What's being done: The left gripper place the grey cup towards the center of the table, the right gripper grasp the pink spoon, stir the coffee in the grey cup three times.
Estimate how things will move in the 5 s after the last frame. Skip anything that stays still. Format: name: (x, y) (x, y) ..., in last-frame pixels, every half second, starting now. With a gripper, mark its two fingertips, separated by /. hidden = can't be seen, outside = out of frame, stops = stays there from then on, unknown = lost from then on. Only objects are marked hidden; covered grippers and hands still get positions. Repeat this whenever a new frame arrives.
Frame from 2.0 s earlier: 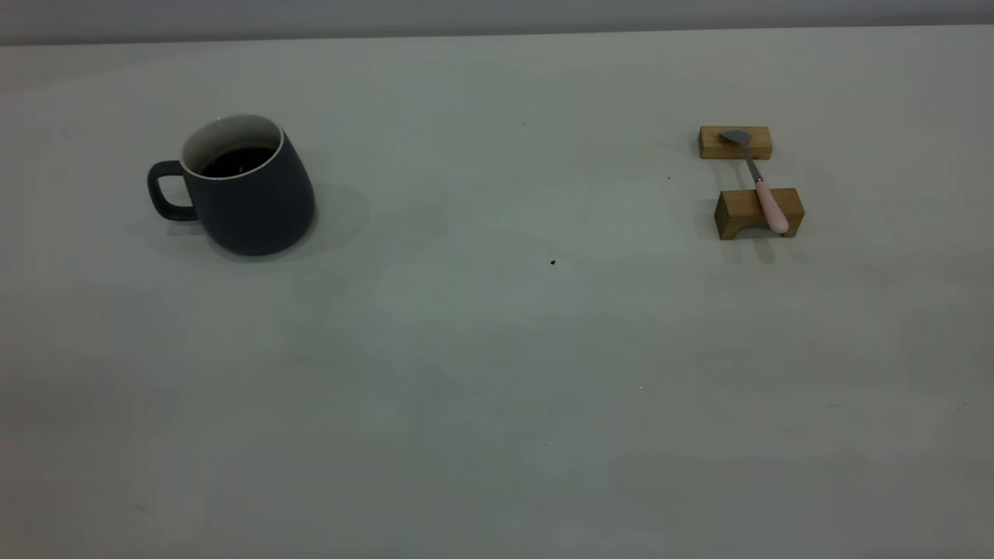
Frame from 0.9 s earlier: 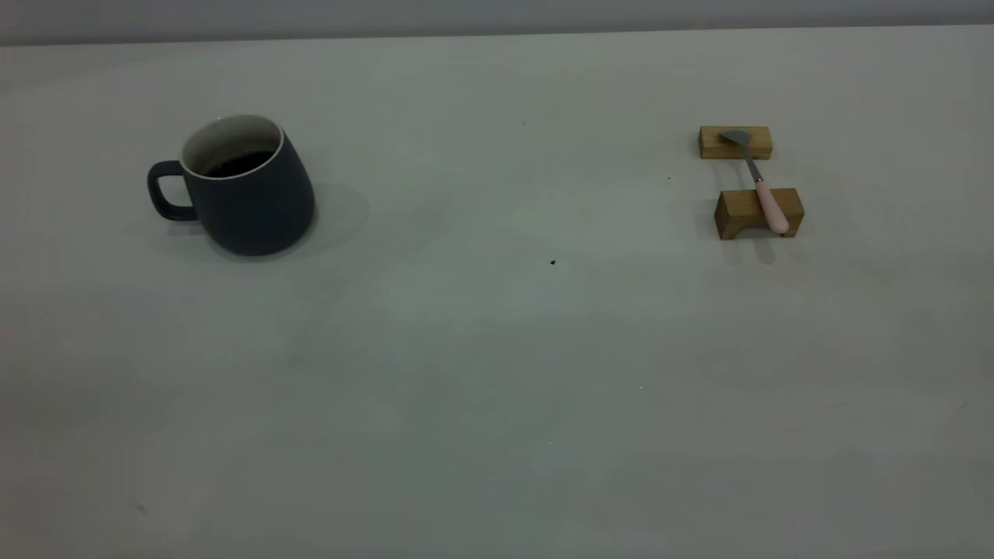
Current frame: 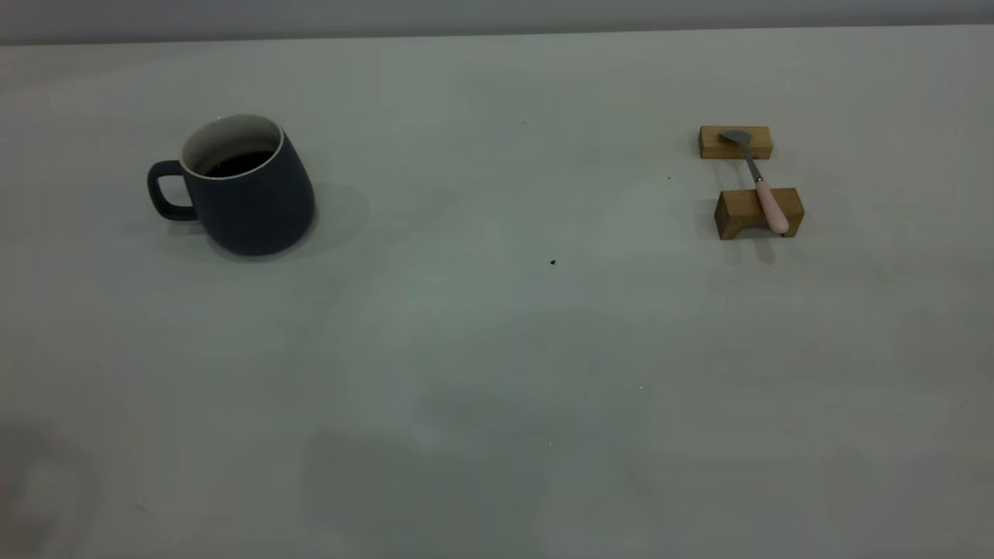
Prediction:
grey cup of coffee: (239, 185) (239, 185) (239, 185) (240, 184) (284, 178) (372, 183) (438, 188) stops
robot's left gripper: outside outside (73, 86)/(87, 141) (156, 133)/(158, 183) (222, 144)/(218, 183) (309, 150)/(306, 189) (388, 153)/(387, 194) (366, 137)/(368, 197) outside outside outside

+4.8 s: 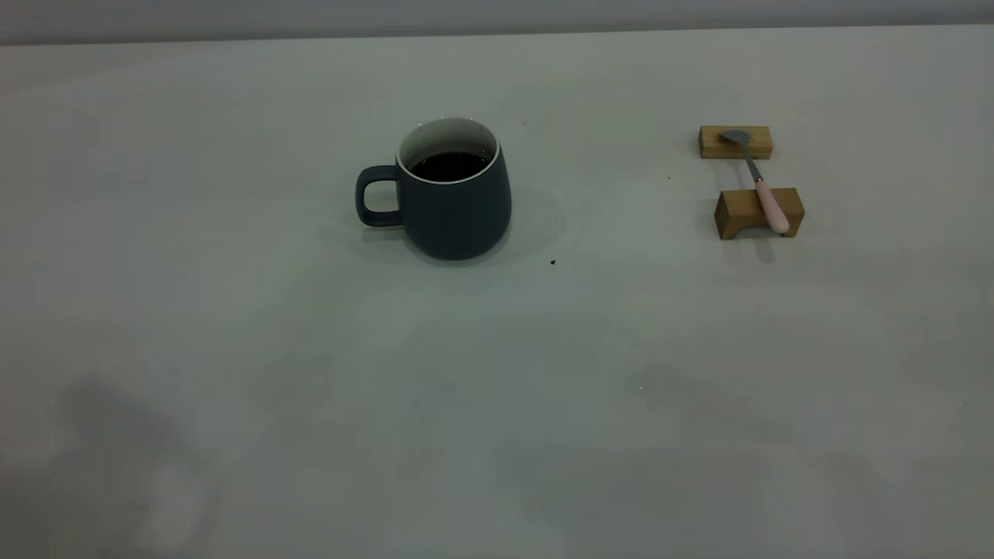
robot's right gripper: outside outside outside outside outside outside outside outside (810, 177)/(884, 158) (750, 208)/(815, 192) (745, 232)/(803, 218)

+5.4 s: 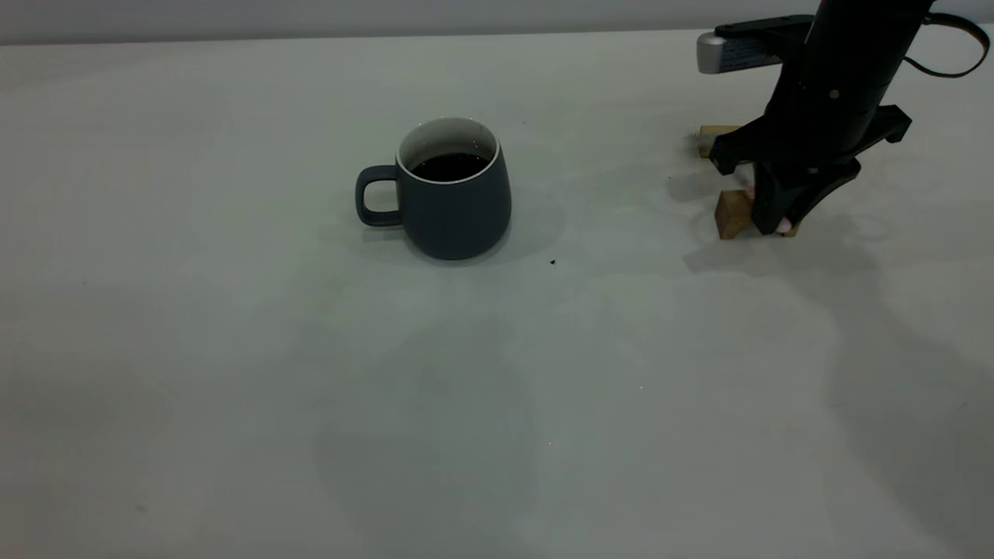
pink-handled spoon: (755, 182) (775, 87) hidden (426, 34) (421, 103) (435, 125) (433, 132) (446, 143) (450, 139) (444, 137) (450, 147)
robot's right gripper: (766, 222)/(781, 218) (764, 56)/(781, 55) outside outside (382, 46)/(380, 59) (428, 75)/(425, 88) (407, 76)/(405, 90) (403, 94)/(400, 106) (428, 95)/(427, 109) (402, 85)/(400, 99) (420, 97)/(422, 114)

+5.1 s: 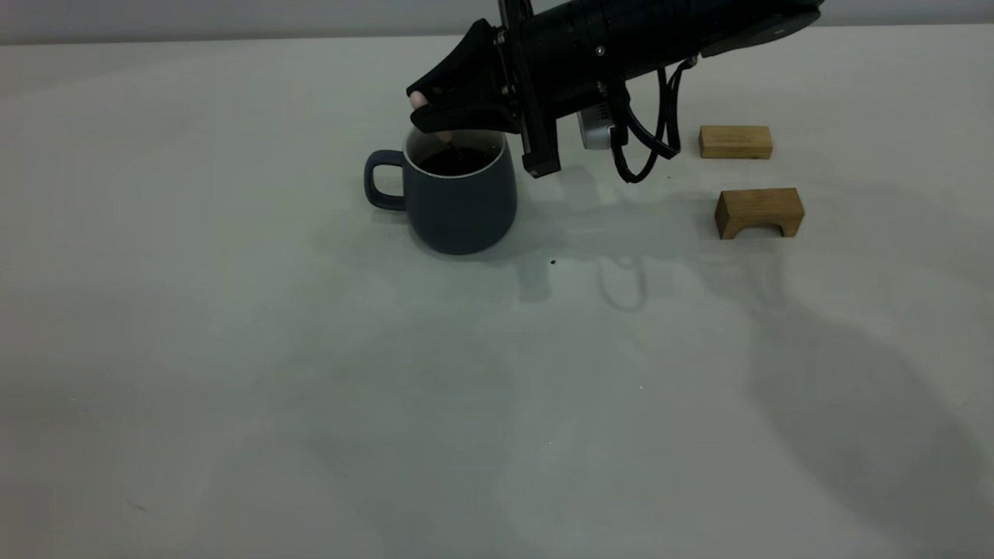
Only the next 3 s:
pink-handled spoon: (452, 149) (445, 155) (438, 161) stops
robot's right gripper: (418, 101)/(421, 118) (418, 112)/(436, 173) outside/(505, 52) outside outside outside outside

